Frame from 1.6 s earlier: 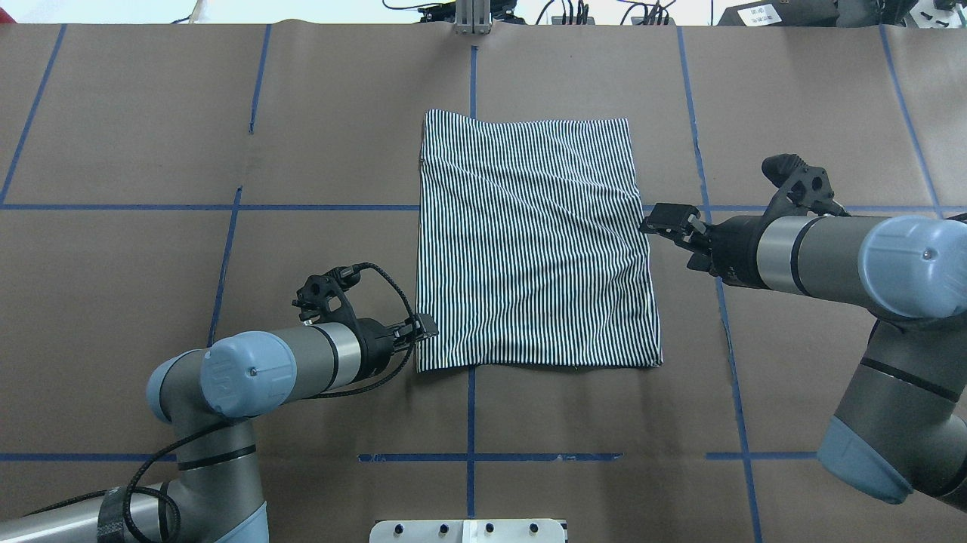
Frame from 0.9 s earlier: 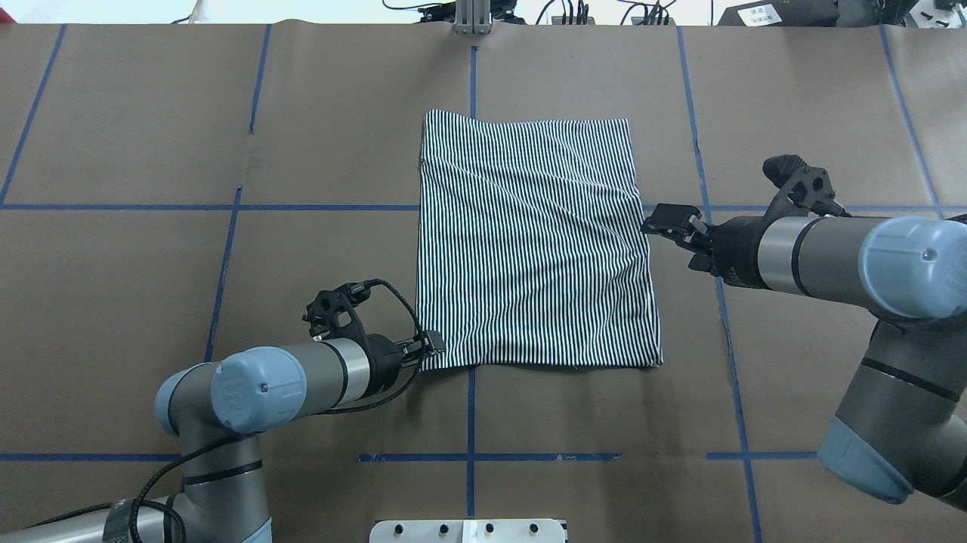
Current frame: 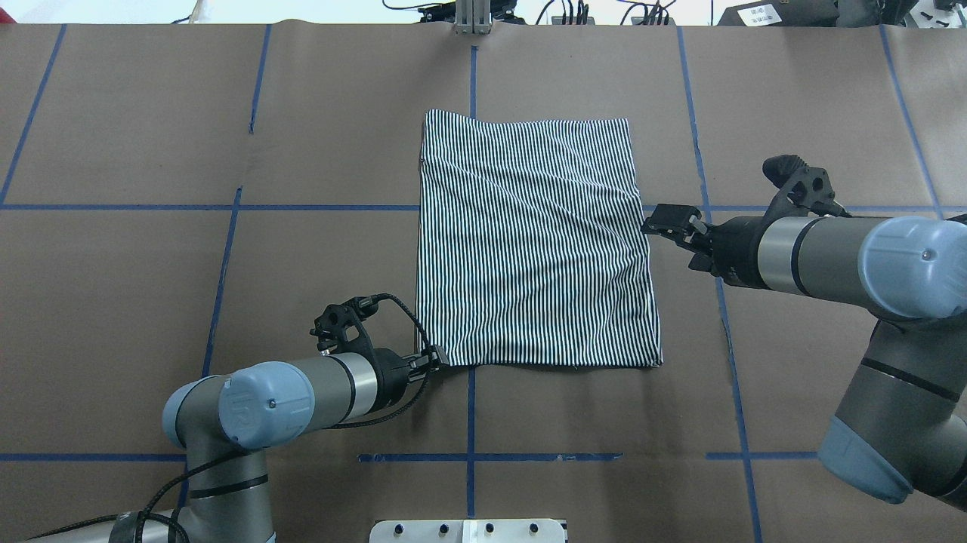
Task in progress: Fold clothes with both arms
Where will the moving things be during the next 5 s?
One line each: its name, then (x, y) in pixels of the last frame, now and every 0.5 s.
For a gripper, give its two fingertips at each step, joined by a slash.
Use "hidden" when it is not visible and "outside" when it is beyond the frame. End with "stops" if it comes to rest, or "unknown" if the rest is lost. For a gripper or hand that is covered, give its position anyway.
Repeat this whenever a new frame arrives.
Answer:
robot's left gripper: (427, 369)/(448, 359) (429, 368)/(447, 360) (433, 364)/(442, 360) (438, 359)/(439, 358) (443, 358)/(444, 357) stops
robot's right gripper: (645, 226)/(689, 260) (646, 226)/(690, 260) (645, 227)/(689, 261) (625, 246)/(665, 281) (573, 295)/(612, 326) (567, 318)/(605, 346) (574, 322)/(612, 349) (577, 325)/(615, 351) (578, 325)/(615, 349) stops

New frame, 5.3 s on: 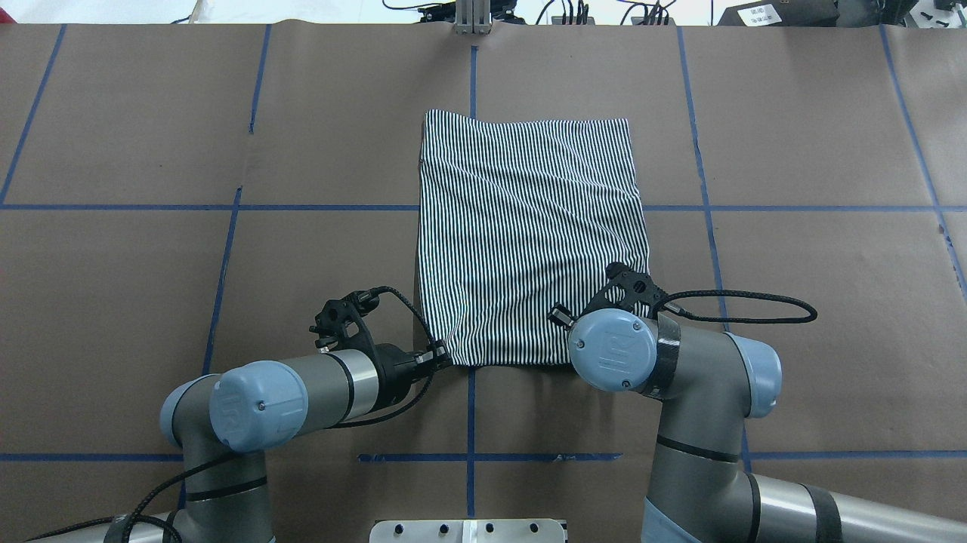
black-and-white striped garment: (533, 243) (533, 243) (523, 253) (505, 284) (489, 315) (488, 302) (488, 296) (486, 291) stops
robot's left gripper: (448, 358)/(449, 358) (448, 358)/(449, 357) (450, 358)/(451, 358) (420, 377)/(422, 376) (402, 355)/(404, 354) (397, 253)/(398, 252) (410, 213)/(412, 212) (411, 212)/(412, 211) (406, 217)/(408, 216) (382, 207)/(419, 202) (350, 195)/(403, 193)
robot's right gripper: (574, 327)/(602, 347) (582, 333)/(584, 333) (575, 324)/(576, 324) (583, 341)/(583, 342) (578, 352)/(579, 352) (553, 316)/(554, 316) (545, 270)/(546, 271) (545, 238)/(546, 238) (547, 225)/(548, 225) (540, 208)/(565, 220) (527, 214)/(583, 234)

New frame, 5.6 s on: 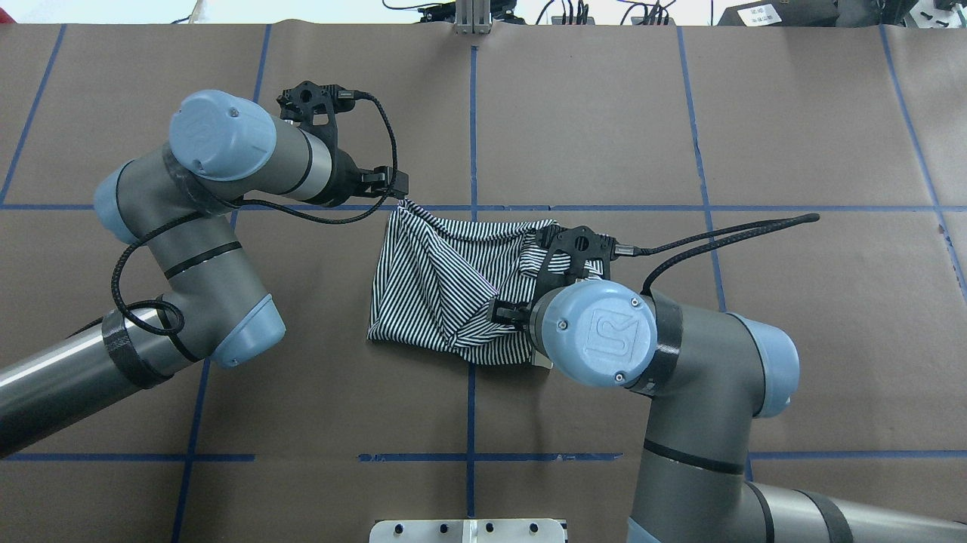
black-and-white striped garment: (486, 288) (486, 288) (486, 288) (486, 288) (489, 281) (492, 275) (497, 271) (503, 266) stops
robot's left gripper: (347, 195)/(401, 193) (348, 194)/(402, 192) (345, 195)/(399, 193) (344, 196)/(398, 194) (343, 195)/(397, 193) (342, 196)/(396, 194) (342, 197)/(397, 195) (344, 202)/(398, 198) (336, 204)/(390, 201) (322, 195)/(376, 195) (318, 192)/(372, 192)
robot's right gripper: (511, 311)/(573, 323) (518, 336)/(567, 340) (518, 335)/(565, 338) (514, 329)/(549, 333) (538, 300)/(544, 301) (566, 279)/(571, 280) (573, 266)/(587, 268) (554, 231)/(611, 233) (545, 229)/(605, 227) (496, 251)/(554, 244) (471, 281)/(522, 249)

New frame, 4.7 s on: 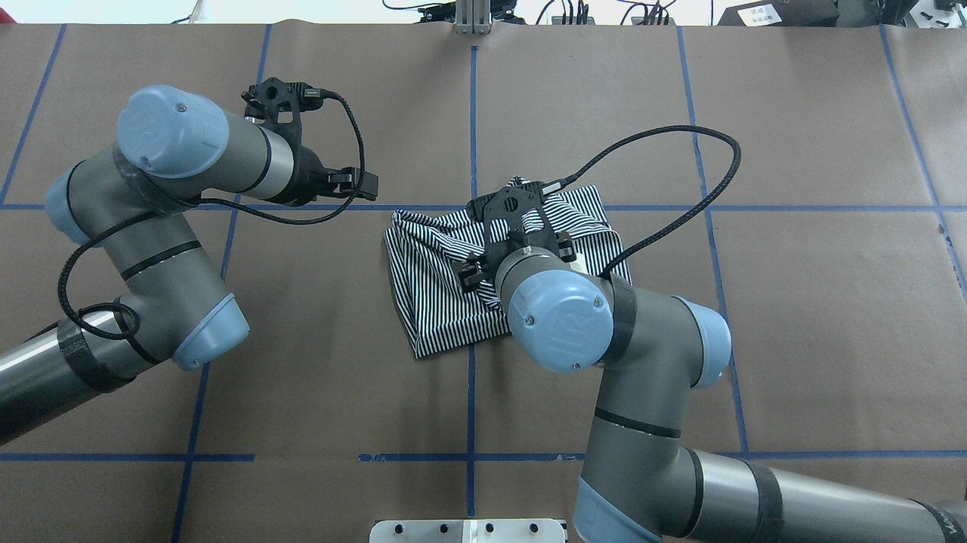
robot's right gripper: (477, 258)/(536, 241) (486, 294)/(524, 256) (495, 301)/(523, 259) (492, 304)/(517, 264) (488, 309)/(513, 270) (495, 309)/(516, 274) (515, 277)/(515, 277) (526, 234)/(526, 234) (523, 177)/(523, 177) (528, 171)/(528, 169) (504, 175)/(531, 137)

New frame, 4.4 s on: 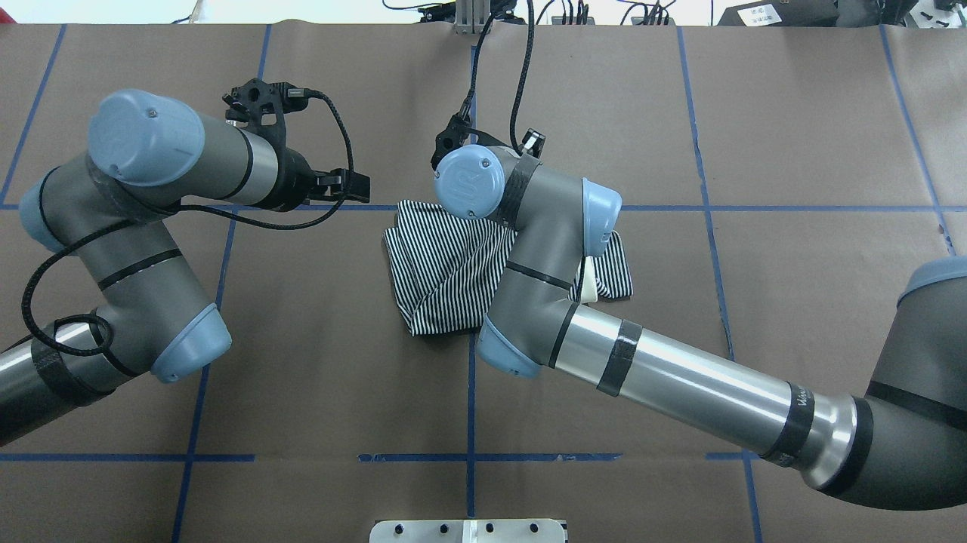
robot's left gripper: (312, 197)/(366, 195) (312, 197)/(367, 195) (309, 202)/(364, 200) (228, 187)/(286, 196) (60, 109)/(120, 139) outside/(16, 147) outside outside outside outside outside
robot's right gripper: (528, 170)/(528, 169) (507, 179)/(530, 143) (505, 136)/(549, 102) (605, 92)/(654, 66) (797, 92)/(849, 72) outside outside outside outside outside outside

